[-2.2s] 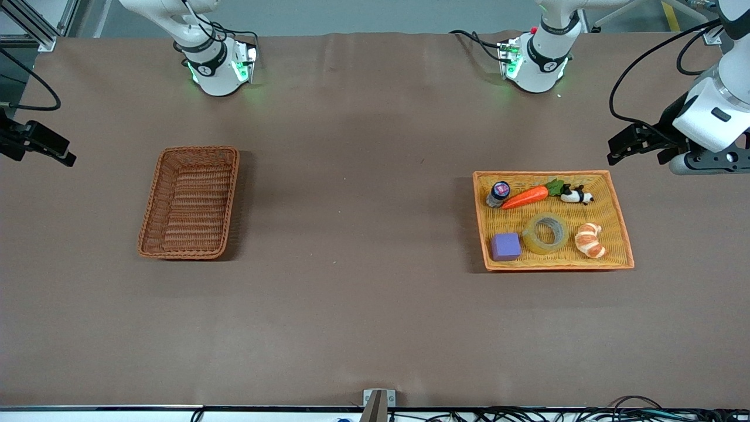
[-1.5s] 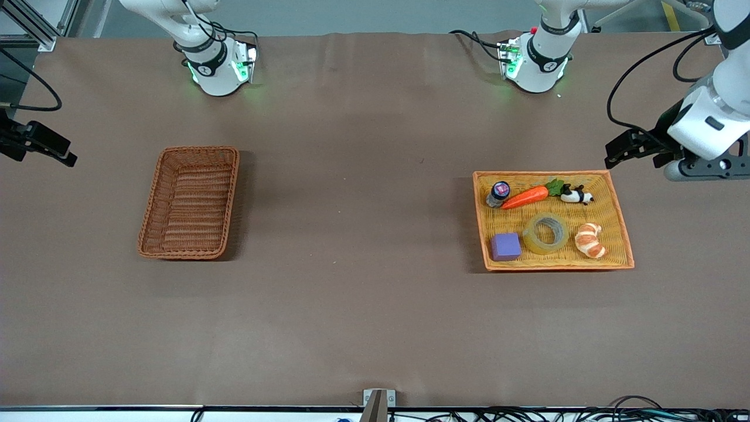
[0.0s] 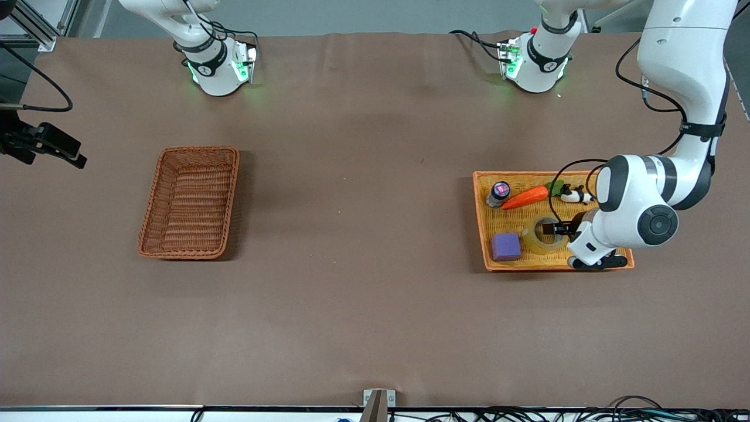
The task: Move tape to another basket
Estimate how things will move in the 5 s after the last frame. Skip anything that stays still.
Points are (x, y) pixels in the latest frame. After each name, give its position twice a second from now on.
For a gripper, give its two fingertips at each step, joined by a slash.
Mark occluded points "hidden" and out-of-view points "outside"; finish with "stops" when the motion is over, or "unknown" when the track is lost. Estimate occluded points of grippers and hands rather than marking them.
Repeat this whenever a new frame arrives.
yellowish tape roll: (545, 233) (544, 233) (542, 233) (523, 224) (470, 214) (372, 207) (340, 205) stops
robot's left gripper: (547, 229)/(577, 227) (540, 230)/(567, 227) (547, 232)/(558, 231) (565, 233)/(573, 232) (477, 211)/(486, 212) (379, 210)/(386, 212) (350, 207)/(358, 208) (345, 198)/(364, 201) (368, 208)/(404, 209) (480, 205)/(520, 206) (568, 178)/(611, 178)
robot's right gripper: (35, 160)/(83, 164) (35, 161)/(83, 165) (36, 162)/(83, 166) (35, 163)/(82, 167) (37, 164)/(84, 169) (37, 165)/(84, 169) (47, 174)/(93, 177) (101, 193)/(144, 193) (174, 211)/(212, 207) (268, 218)/(301, 215) (305, 214)/(337, 212)

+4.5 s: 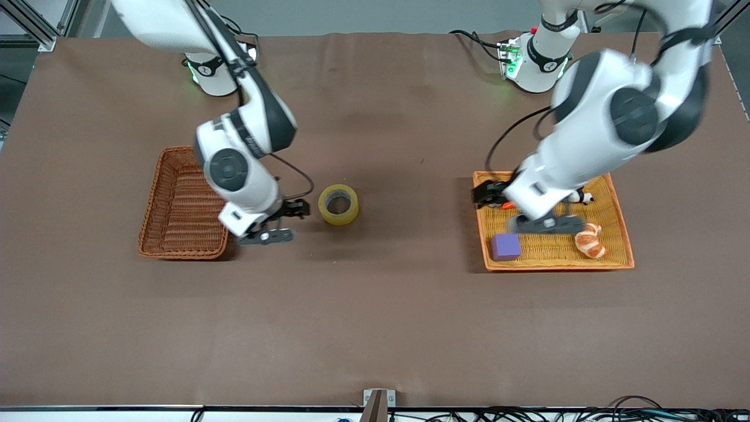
yellowish tape roll: (339, 204) (339, 204) (339, 204) (339, 204) (340, 205) (286, 203) (215, 194) (186, 190) (190, 197) stops
robot's left gripper: (475, 206)/(514, 207) (565, 180)/(607, 179) (594, 177)/(637, 175) (599, 173)/(645, 171) (591, 162)/(636, 160) (595, 163)/(640, 160) (596, 164)/(641, 161) (596, 164)/(641, 162) (594, 167)/(639, 165) stops
robot's right gripper: (264, 219)/(298, 216) (305, 214)/(336, 212) (311, 207)/(341, 205) (313, 205)/(341, 203) (320, 208)/(328, 208) (279, 211)/(287, 212) (176, 190)/(185, 189) (166, 194)/(173, 194) (170, 199)/(181, 199) (108, 218)/(143, 218) (57, 217)/(101, 215)

